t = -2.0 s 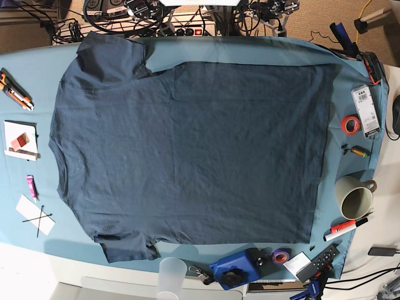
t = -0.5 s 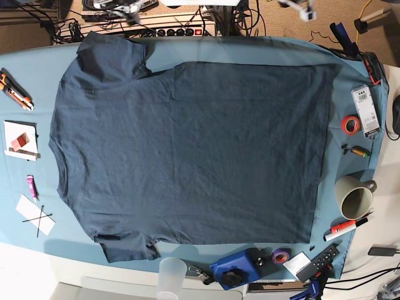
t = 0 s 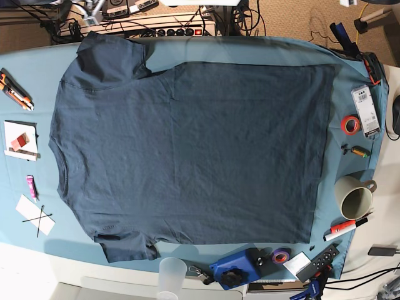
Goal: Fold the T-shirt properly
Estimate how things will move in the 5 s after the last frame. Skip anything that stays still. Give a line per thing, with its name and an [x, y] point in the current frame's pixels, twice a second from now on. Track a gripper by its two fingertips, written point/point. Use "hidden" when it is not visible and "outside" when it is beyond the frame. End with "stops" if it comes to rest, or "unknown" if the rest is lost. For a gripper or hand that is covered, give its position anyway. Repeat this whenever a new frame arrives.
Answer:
dark blue T-shirt: [186, 151] [186, 151] [186, 151] [186, 151] [186, 151] [186, 150] [186, 150] [186, 150] [186, 150] [185, 148] [180, 141]
robot's left gripper: [321, 1]/[321, 1] [330, 28]/[330, 28] [332, 32]/[332, 32] [333, 39]/[332, 39] [333, 43]/[332, 43] [334, 59]/[333, 59] [343, 86]/[332, 86] [331, 85]/[320, 85] [315, 82]/[308, 83] [317, 83]/[316, 83] [323, 72]/[323, 72]
robot's right gripper: outside [74, 21]/[74, 21] [72, 32]/[56, 37] [67, 53]/[53, 52] [101, 55]/[89, 57] [108, 40]/[98, 42] [108, 41]/[98, 42] [108, 41]/[97, 43] [108, 43]/[98, 44] [95, 49]/[95, 49] [77, 44]/[76, 44]

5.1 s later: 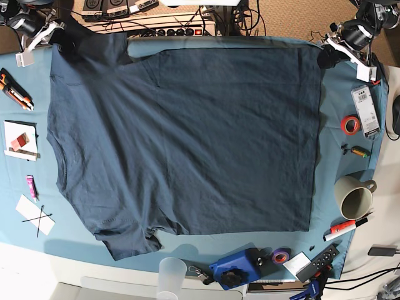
dark blue T-shirt: [179, 139] [179, 139] [179, 139] [178, 138] [182, 131] [184, 129] [184, 134] [182, 150] [183, 162] [185, 168] [186, 171]
robot's left gripper: [324, 72]/[323, 72] [332, 75]/[318, 74] [317, 83]/[303, 83] [299, 66]/[296, 66] [315, 60]/[314, 60] [311, 58]/[310, 58] [317, 79]/[316, 79] [320, 108]/[319, 108] [317, 139]/[316, 139] [315, 166]/[314, 166] [315, 170]/[314, 170]
robot's right gripper: [75, 43]/[75, 43] [75, 43]/[75, 43] [76, 43]/[75, 43] [76, 43]/[75, 43] [79, 43]/[78, 43] [66, 45]/[65, 45] [63, 65]/[63, 65] [74, 93]/[73, 93] [74, 123]/[74, 123] [83, 155]/[82, 155] [83, 165]/[83, 165]

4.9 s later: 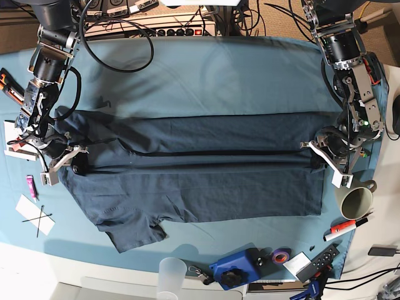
dark blue T-shirt: [186, 171] [186, 171] [186, 171] [186, 171] [186, 171] [186, 168] [187, 161] [189, 154] [191, 141] [189, 122] [189, 122]
robot's left gripper: [317, 170]/[316, 170] [318, 170]/[305, 170] [337, 151]/[325, 151] [348, 120]/[334, 116] [350, 126]/[336, 123] [330, 137]/[316, 135] [318, 139]/[308, 140] [326, 129]/[324, 129] [327, 100]/[325, 100] [333, 84]/[332, 84] [350, 99]/[338, 96]
robot's right gripper: [83, 165]/[83, 165] [77, 172]/[70, 171] [45, 160]/[38, 157] [55, 125]/[46, 121] [76, 125]/[70, 120] [76, 127]/[70, 121] [76, 123]/[72, 120] [74, 120]/[73, 120] [64, 96]/[63, 96] [62, 77]/[62, 77] [36, 104]/[34, 103]

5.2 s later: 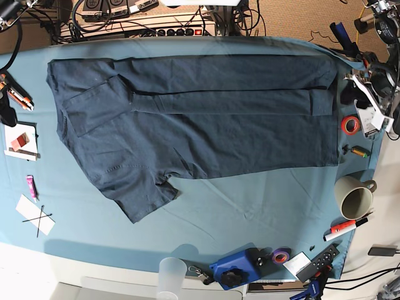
robot's left gripper: [356, 110]/[342, 106] [365, 127]/[351, 125] [366, 137]/[352, 134] [366, 137]/[351, 134] [366, 137]/[351, 134] [356, 134]/[342, 132] stops
robot's right gripper: [19, 120]/[16, 119] [22, 131]/[15, 129] [58, 175]/[48, 175] [98, 165]/[89, 165] [98, 154]/[98, 154] [82, 132]/[81, 132] [69, 117]/[69, 117] [54, 171]/[46, 171] [102, 174]/[95, 174] [102, 155]/[102, 155] [100, 129]/[100, 129]

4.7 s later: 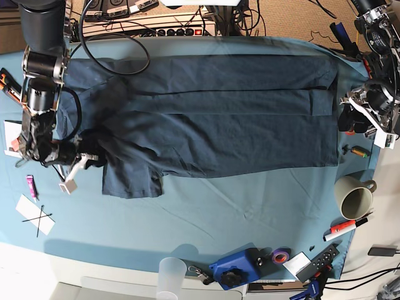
robot's left gripper: [355, 135]/[341, 133] [355, 136]/[341, 134] [355, 136]/[341, 134] [355, 136]/[341, 134] [355, 143]/[340, 140] [335, 168]/[322, 167] [326, 161]/[316, 161] [322, 163]/[321, 163] [332, 170]/[323, 170] [343, 173]/[329, 172] [332, 166]/[318, 166]
robot's right gripper: [105, 146]/[105, 145] [97, 123]/[97, 123] [86, 146]/[80, 145] [97, 156]/[90, 156] [110, 158]/[103, 157] [108, 155]/[101, 154] [105, 153]/[100, 152] [103, 155]/[102, 155] [101, 162]/[100, 162] [101, 159]/[101, 159] [101, 157]/[101, 157]

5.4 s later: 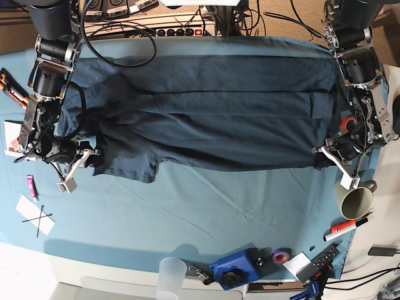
dark blue T-shirt: [192, 114] [194, 113] [191, 113] [189, 101] [188, 92] [187, 91] [186, 91] [186, 91] [183, 91] [172, 92] [145, 93]
robot's left gripper: [321, 166]/[320, 166] [328, 168]/[327, 168] [325, 149]/[324, 148] [340, 130]/[339, 130] [337, 116]/[336, 116] [335, 108]/[320, 104] [340, 95]/[326, 94] [323, 92]/[316, 92] [323, 105]/[321, 105] [279, 104]/[276, 103] [186, 96]/[184, 94]
robot's right gripper: [101, 156]/[101, 156] [102, 174]/[102, 174] [91, 175]/[91, 175] [81, 146]/[80, 146] [68, 111]/[68, 111] [76, 99]/[73, 100] stops

